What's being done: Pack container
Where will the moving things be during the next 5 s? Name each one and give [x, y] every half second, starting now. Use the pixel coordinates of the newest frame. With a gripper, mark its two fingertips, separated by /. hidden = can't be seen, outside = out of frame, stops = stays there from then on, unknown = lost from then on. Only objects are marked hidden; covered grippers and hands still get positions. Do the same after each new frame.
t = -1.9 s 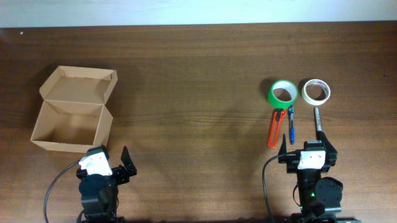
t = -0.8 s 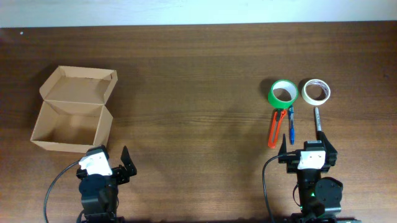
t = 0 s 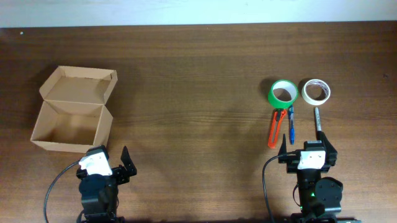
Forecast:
robot's left gripper: [94, 158]/[125, 148] [94, 158]/[125, 148] [94, 158]/[125, 148] [94, 158]/[125, 148] [94, 158]/[125, 148] [94, 158]/[125, 148] [93, 151]/[124, 143] [100, 149]/[130, 143] [88, 116]/[121, 108] [76, 70]/[109, 60] [83, 97]/[117, 91]
robot's right gripper: [285, 135]/[321, 133] [285, 135]/[321, 133] [285, 135]/[321, 133] [285, 135]/[321, 133] [285, 135]/[321, 133] [285, 135]/[321, 133] [285, 135]/[321, 133] [283, 135]/[318, 132] [284, 138]/[318, 136] [294, 118]/[332, 118] [285, 117]/[319, 122]

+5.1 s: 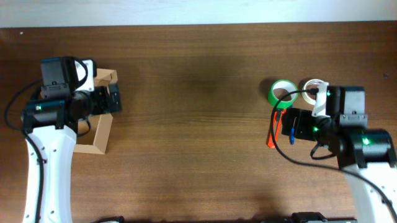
open cardboard box: [74, 109] [74, 109] [84, 103] [94, 96] [120, 85] [169, 67] [210, 72] [220, 74] [221, 77] [219, 80] [218, 82]
robot's left gripper: [85, 104]/[118, 99] [88, 127]/[113, 122] [92, 128]/[114, 127] [107, 128]/[108, 128] [154, 88]/[154, 89] [196, 87]/[197, 87] [233, 99]/[233, 99] [242, 103]/[242, 103] [235, 105]/[235, 105] [235, 108]/[235, 108] [238, 106]/[238, 106]
robot's right gripper: [282, 117]/[315, 123] [279, 114]/[310, 120] [279, 114]/[310, 120] [279, 114]/[310, 120] [300, 112]/[334, 122] [367, 105]/outside [364, 108]/[394, 132] [363, 108]/[393, 131] [361, 107]/[390, 131] stops

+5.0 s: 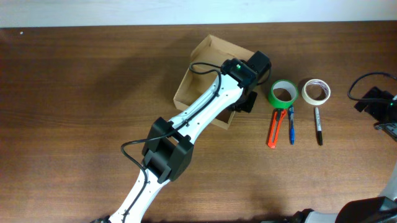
green tape roll: [283, 94] [283, 94] [283, 94] [283, 94] [283, 94] [283, 94] [283, 94] [283, 94] [283, 94] [282, 98] [263, 71]
robot's left gripper: [238, 106]/[238, 106] [239, 107]/[239, 107] [224, 104]/[246, 109] [221, 70]/[247, 78] [146, 35]/[176, 38] [33, 70]/[70, 60] [34, 99]/[70, 88] stops
robot's right gripper: [360, 108]/[389, 131] [360, 108]/[389, 131] [360, 107]/[389, 131] [360, 107]/[389, 131] [343, 104]/[375, 124] [300, 102]/[333, 107] [285, 88]/[305, 91] [291, 94]/[309, 99] [289, 96]/[304, 101] [294, 102]/[294, 102] [310, 59]/[310, 59]

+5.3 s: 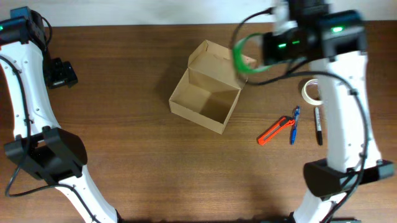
green tape roll: [252, 54] [205, 66] [195, 80] [197, 89] [197, 92] stops
robot's right gripper: [268, 51]/[268, 51] [217, 60]/[218, 59] [205, 73]/[205, 73] [207, 82]/[207, 82] [206, 86]/[207, 86] [202, 91]/[211, 87] [206, 85]/[218, 79] [294, 49]/[330, 48] [338, 79]/[363, 93] [320, 90]/[340, 105] [316, 94]/[331, 107]

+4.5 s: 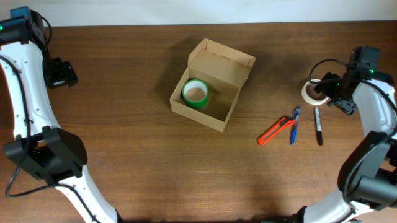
white tape roll: [316, 92] [316, 92] [316, 94] [310, 69] [304, 45] [244, 63] [209, 78] [198, 85] [193, 87] stops
robot's right gripper: [320, 90]/[340, 105] [316, 94]/[331, 107] [321, 101]/[330, 109] [322, 107]/[322, 107] [327, 47]/[327, 47] [245, 63]/[245, 63] [215, 78]/[216, 78] [205, 80]/[206, 80] [202, 82]/[202, 82] [199, 86]/[207, 83] [198, 77]/[207, 73]

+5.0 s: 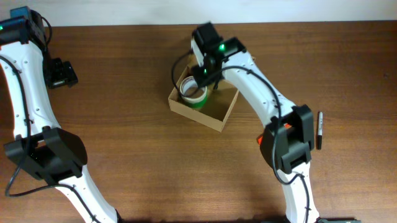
orange utility knife: [276, 130] [276, 130] [276, 130] [276, 130] [276, 130] [276, 130] [276, 131] [279, 133] [278, 128] [276, 93] [249, 77]
robot's right gripper: [198, 77]/[207, 73] [245, 47]/[261, 41] [292, 94]/[319, 88] [278, 118]/[298, 127] [268, 118]/[282, 130] [273, 124]/[286, 136] [271, 129]/[284, 140] [275, 133]/[280, 137] [275, 132]/[280, 136] [272, 91]/[277, 92] [245, 82]/[249, 79]

